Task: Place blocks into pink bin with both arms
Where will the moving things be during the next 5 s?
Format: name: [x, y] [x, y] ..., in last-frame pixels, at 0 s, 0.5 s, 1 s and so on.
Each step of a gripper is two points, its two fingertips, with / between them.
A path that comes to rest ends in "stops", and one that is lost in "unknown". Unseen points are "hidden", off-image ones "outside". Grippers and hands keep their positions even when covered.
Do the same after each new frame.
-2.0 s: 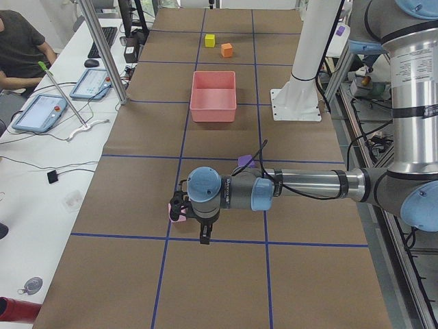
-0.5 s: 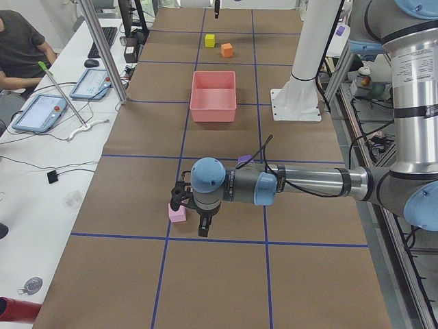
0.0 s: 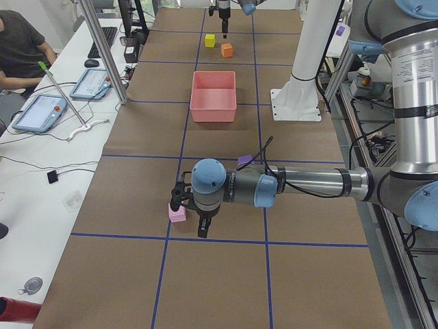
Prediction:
orange block: [227, 50] [227, 50] [227, 50] [227, 50] [227, 50] [221, 51] [217, 58] [216, 70] [216, 82] [217, 89] [218, 95]
robot's left gripper: [204, 231]/[210, 207] [204, 232]/[210, 207] [204, 231]/[210, 207] [204, 231]/[210, 207] [203, 221]/[205, 197] [214, 188]/[210, 168] [231, 165]/[224, 149] [243, 164]/[236, 150] [245, 164]/[238, 150] [247, 168]/[240, 154] [248, 173]/[241, 160]
robot's right gripper: [226, 40]/[227, 35] [229, 47]/[229, 41] [231, 50]/[229, 43] [231, 52]/[228, 45] [231, 52]/[228, 46] [226, 52]/[224, 48] [213, 57]/[214, 53] [213, 74]/[215, 70] [218, 84]/[220, 80] [219, 90]/[221, 85] [219, 88]/[221, 82]

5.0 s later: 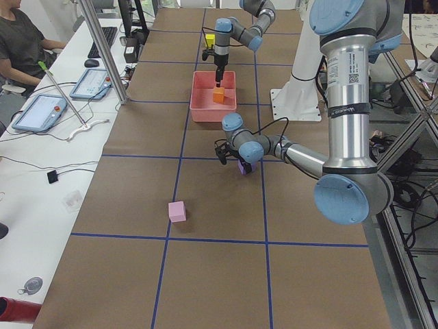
yellow block: [209, 40] [209, 40] [209, 40] [209, 40] [209, 40] [209, 40] [209, 40] [209, 41] [208, 41] [210, 52] [213, 64]
purple block: [246, 164] hidden hidden hidden [200, 96] [206, 101] [205, 106] [204, 110] [204, 110] hidden hidden
robot's left gripper: [248, 173]/[241, 160] [248, 166]/[244, 157] [237, 135]/[232, 125] [207, 103]/[202, 95] [203, 101]/[197, 94] [208, 105]/[203, 99] [209, 105]/[202, 96] [209, 102]/[201, 93] [200, 95]/[192, 84] [209, 128]/[205, 113] [204, 174]/[206, 156]
robot's right gripper: [219, 88]/[221, 81] [211, 56]/[215, 52] [209, 35]/[210, 30] [210, 33]/[209, 27] [210, 34]/[209, 27] [210, 35]/[210, 27] [208, 40]/[209, 33] [209, 44]/[211, 37] [208, 45]/[209, 41] [198, 43]/[200, 39] [210, 68]/[214, 64]

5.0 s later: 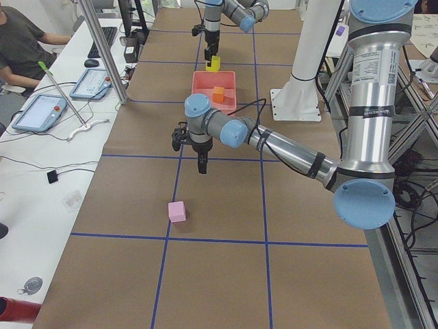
yellow block: [213, 64] [220, 83] [220, 95] [219, 102] [214, 101] stops
pink block: [177, 212] [177, 212] [177, 212] [177, 212] [177, 212] [174, 193] [178, 156] [201, 99] [212, 87] [218, 97] [224, 106]
robot's left gripper: [204, 174]/[206, 156] [192, 206]/[194, 187] [185, 214]/[185, 195] [179, 219]/[178, 200] [181, 218]/[178, 200] [182, 216]/[181, 202] [180, 157]/[176, 146] [204, 93]/[199, 85] [225, 90]/[220, 83] [230, 105]/[224, 98] [232, 105]/[222, 96]
robot's right gripper: [210, 69]/[214, 65] [219, 92]/[223, 88] [221, 98]/[225, 94] [221, 97]/[227, 91] [215, 86]/[222, 81] [207, 72]/[215, 68] [202, 52]/[209, 48] [203, 43]/[207, 37] stops

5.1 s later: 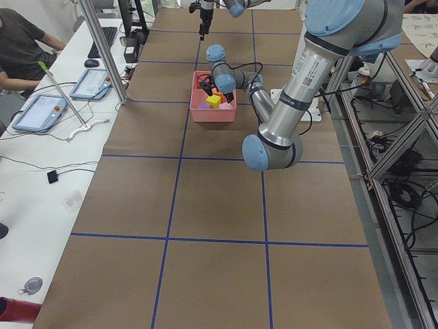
robot's left gripper: [229, 103]/[220, 93] [219, 104]/[211, 91] [211, 153]/[210, 136] [200, 208]/[206, 187] [198, 236]/[206, 213] [200, 239]/[206, 215] [200, 240]/[206, 216] [204, 240]/[206, 216] [204, 238]/[206, 214] [201, 232]/[204, 208] [198, 225]/[201, 201]
robot's right gripper: [203, 42]/[207, 36] [204, 33]/[207, 27] [208, 19]/[210, 14] [216, 15]/[217, 11] [218, 14]/[218, 10] [217, 13]/[217, 9] [217, 13]/[217, 8] [217, 13]/[217, 8] [217, 14]/[217, 9] [218, 16]/[218, 11] [221, 13]/[221, 8]

